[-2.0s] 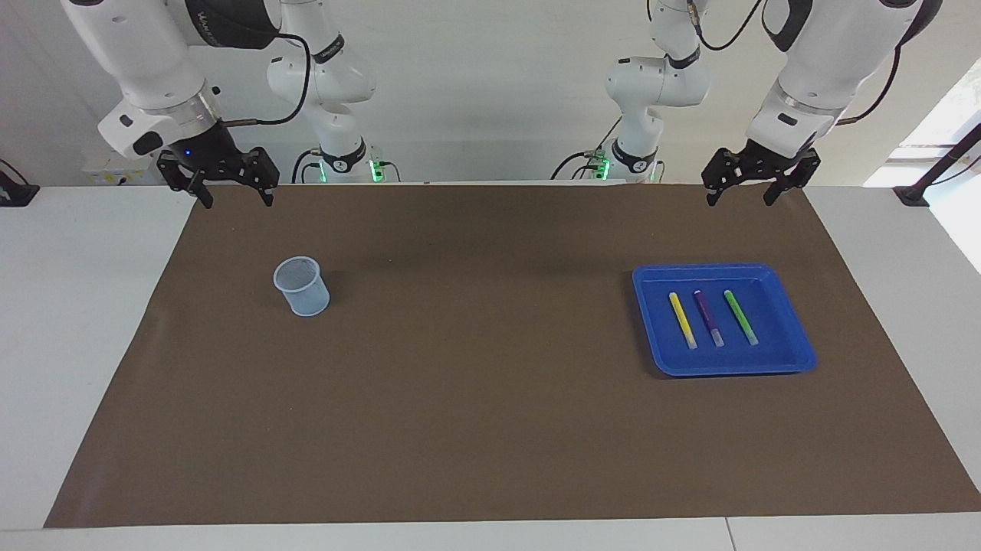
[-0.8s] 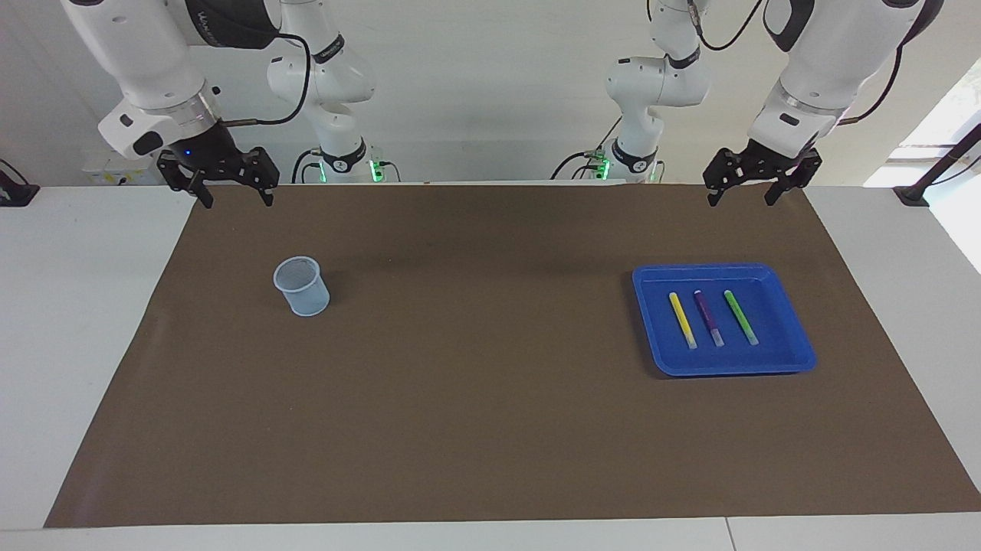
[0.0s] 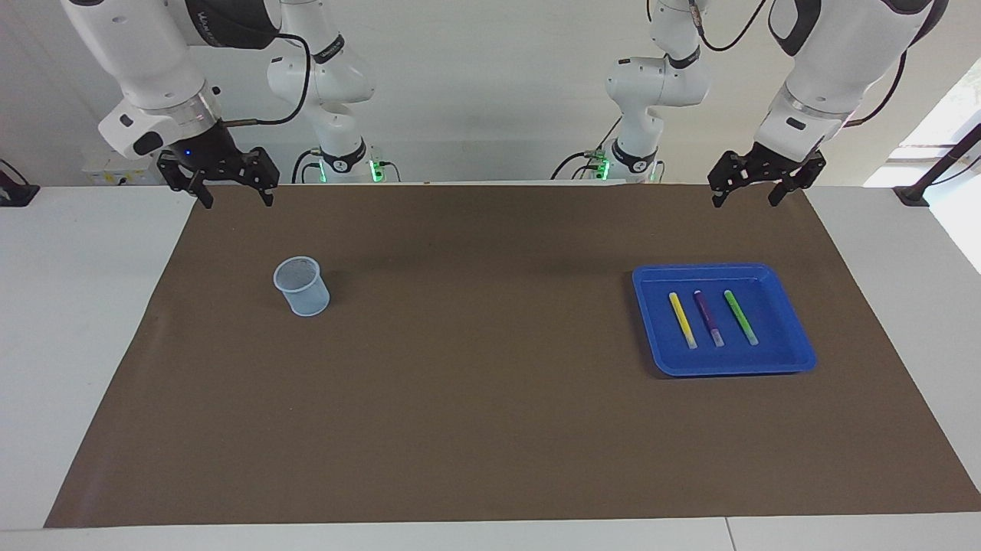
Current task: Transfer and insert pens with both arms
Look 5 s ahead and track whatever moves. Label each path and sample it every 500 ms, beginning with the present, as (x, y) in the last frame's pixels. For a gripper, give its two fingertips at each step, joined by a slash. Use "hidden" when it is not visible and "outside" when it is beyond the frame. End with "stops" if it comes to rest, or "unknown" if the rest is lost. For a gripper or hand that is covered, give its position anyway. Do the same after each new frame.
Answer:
robot's left gripper: (719, 202)/(772, 200) (714, 214)/(762, 212) (720, 249)/(764, 247) (731, 292)/(774, 291) (735, 316)/(774, 314) (733, 323)/(764, 321) (733, 323)/(754, 321) (744, 324)/(749, 324) (749, 323)/(749, 323) (740, 325)/(753, 324) (733, 326)/(760, 324)
robot's right gripper: (212, 203)/(268, 201) (212, 203)/(268, 201) (212, 203)/(268, 201) (212, 203)/(268, 201) (212, 203)/(268, 201) (212, 203)/(269, 201) (212, 203)/(269, 201) (211, 203)/(267, 201) (204, 201)/(259, 200) (239, 198)/(288, 191) (277, 177)/(325, 165)

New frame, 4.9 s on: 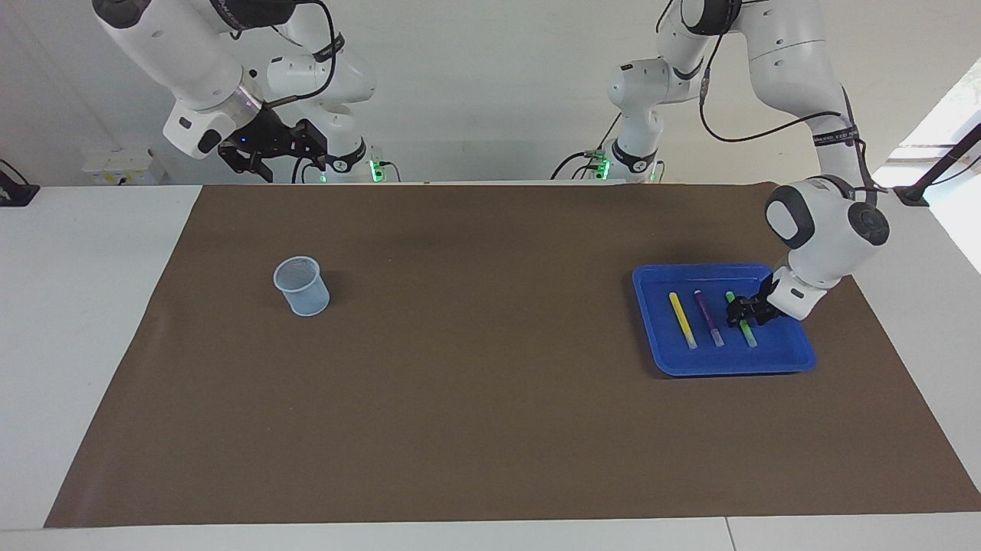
green pen: (740, 318) (739, 318) (740, 316) (725, 297) (646, 255) (552, 217) (524, 204) (508, 197) stops
robot's left gripper: (732, 325)/(762, 323) (741, 327)/(748, 327) (742, 326)/(749, 325) (731, 307)/(737, 305) (650, 264)/(653, 258) (562, 225)/(562, 217) (529, 207)/(528, 200) (510, 201)/(509, 194) stops
robot's right gripper: (273, 177)/(322, 167) (304, 173)/(347, 158) (346, 170)/(378, 162) (369, 168)/(392, 165) (419, 176)/(444, 173) (457, 176)/(483, 172) (461, 178)/(487, 174) (472, 180)/(500, 173) (473, 183)/(501, 175) (485, 184)/(497, 181) (485, 185)/(495, 182)

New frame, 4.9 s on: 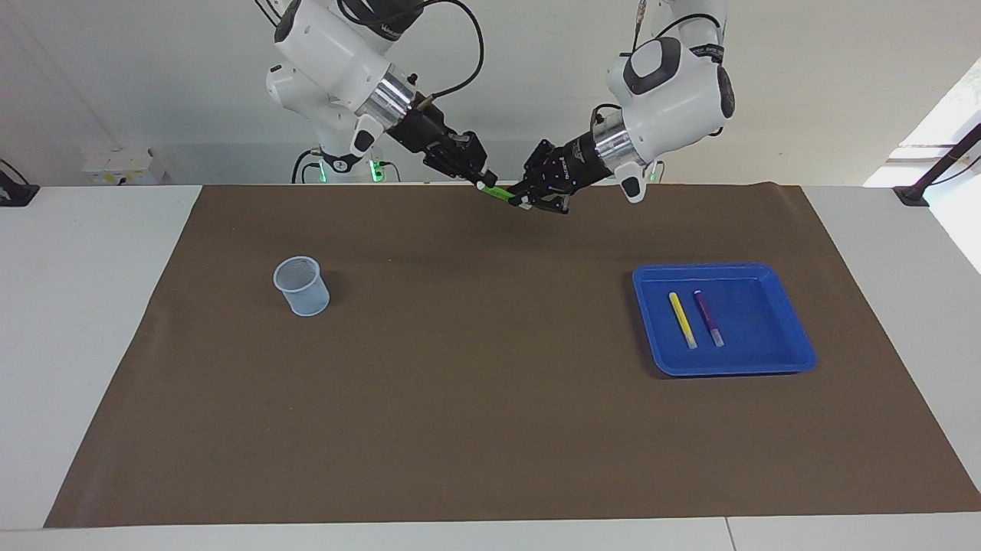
green pen: (504, 196) (504, 196) (503, 197) (499, 196) (404, 208) (319, 230) (300, 254) (298, 272) (300, 284) stops
robot's left gripper: (512, 202)/(510, 194) (511, 202)/(510, 194) (513, 202)/(511, 195) (514, 211)/(508, 183) (521, 219)/(511, 175) (548, 236)/(540, 197) (608, 250)/(613, 217) (665, 268)/(685, 245) (710, 308)/(743, 298) (708, 330)/(747, 331) (700, 333)/(732, 335)
robot's right gripper: (486, 185)/(494, 183) (484, 185)/(495, 182) (482, 189)/(488, 187) (479, 190)/(485, 188) (389, 200)/(398, 197) (312, 224)/(322, 221) (280, 247)/(290, 244) (290, 263)/(299, 261) (286, 265)/(295, 262) (272, 267)/(308, 258) (307, 217)/(349, 194)

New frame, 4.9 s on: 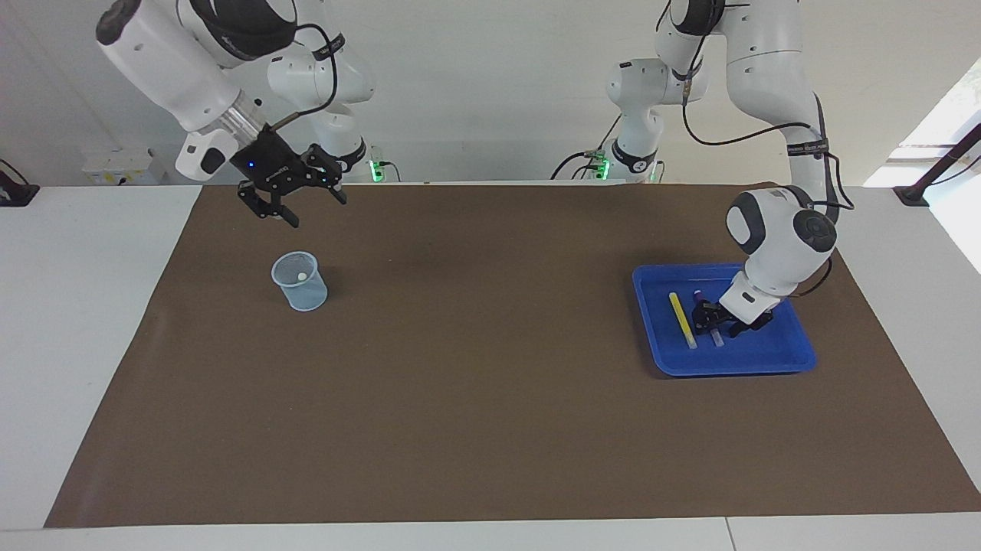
purple pen: (708, 318) (708, 318) (714, 316) (700, 289) (670, 259) (583, 222) (532, 202) (499, 191) stops
robot's left gripper: (700, 333)/(732, 335) (714, 336)/(725, 337) (715, 336)/(723, 336) (720, 321)/(728, 321) (680, 280)/(686, 277) (597, 240)/(599, 233) (528, 212)/(528, 204) (509, 202)/(508, 194) stops
robot's right gripper: (299, 224)/(343, 202) (327, 199)/(362, 178) (352, 180)/(379, 166) (397, 177)/(427, 167) (420, 181)/(450, 171) (440, 179)/(471, 170) (448, 179)/(478, 171) (454, 179)/(486, 170) (461, 182)/(494, 172) (469, 186)/(490, 179) (475, 186)/(482, 184)

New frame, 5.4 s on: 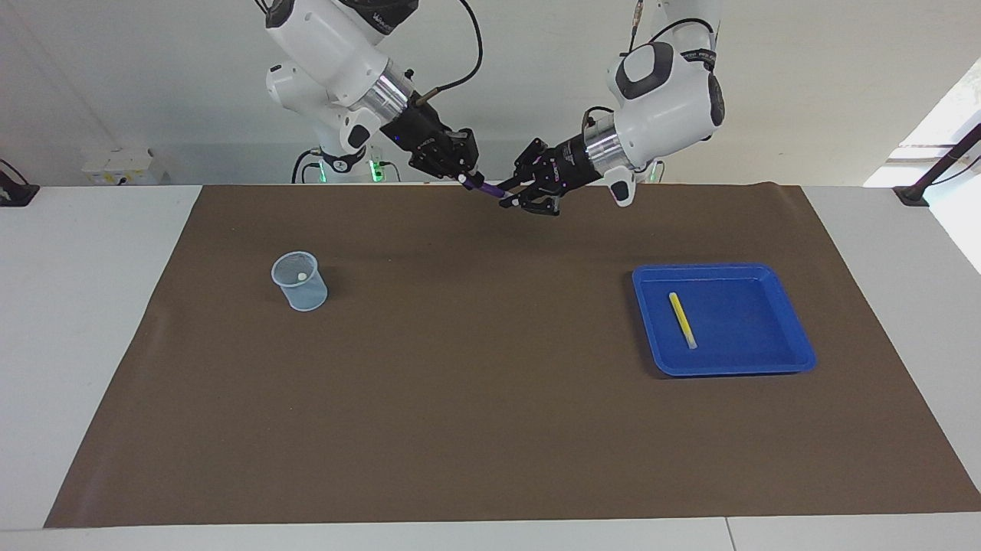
purple pen: (494, 191) (396, 190) (310, 228) (306, 250) (298, 271) (302, 269) (308, 267) (310, 274) stops
yellow pen: (682, 320) (682, 320) (682, 320) (682, 320) (682, 320) (682, 320) (682, 320) (682, 320) (686, 316) (682, 302) (616, 254)
robot's left gripper: (502, 204)/(500, 191) (519, 221)/(510, 178) (549, 239)/(549, 202) (611, 252)/(626, 223) (663, 279)/(694, 264) (674, 313)/(714, 311) (665, 324)/(704, 326) (673, 327)/(697, 330) (683, 329)/(690, 330) (683, 314)/(690, 313) (628, 262)/(632, 258)
robot's right gripper: (473, 185)/(481, 183) (387, 187)/(397, 184) (302, 229)/(312, 226) (282, 262)/(291, 260) (287, 268)/(296, 266) (281, 268)/(292, 265) (249, 259)/(294, 247) (275, 212)/(313, 186) (307, 202)/(338, 181) (341, 199)/(369, 184) (386, 196)/(416, 184)

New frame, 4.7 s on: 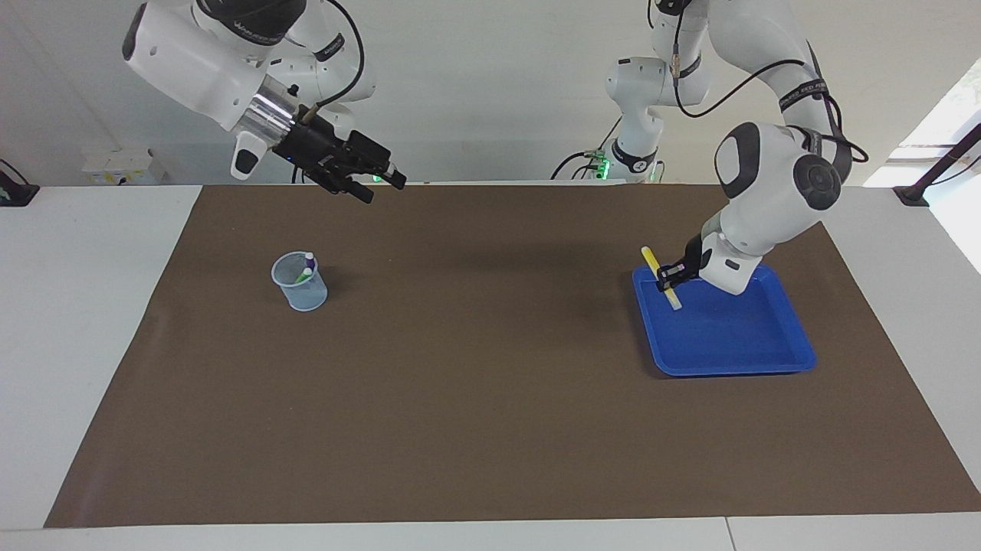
yellow pen: (661, 279) (577, 233) (501, 193) (479, 189) (473, 186) (471, 185) (471, 185) (472, 185) (472, 184) (366, 197) (321, 218)
robot's left gripper: (663, 291)/(670, 289) (586, 235)/(589, 230) (507, 203)/(507, 195) (486, 198)/(485, 190) (479, 194)/(478, 186) (477, 193)/(476, 186) (478, 194)/(476, 186) (479, 194)/(478, 186) (480, 199)/(477, 180) (505, 218)/(496, 177) (524, 225)/(511, 184)
robot's right gripper: (372, 198)/(402, 184) (390, 195)/(417, 184) (420, 190)/(445, 183) (437, 182)/(465, 174) (447, 179)/(475, 171) (454, 180)/(476, 174) (452, 182)/(470, 178) (457, 183)/(464, 181) (456, 182)/(463, 180) (355, 192)/(364, 190) (273, 228)/(282, 226)

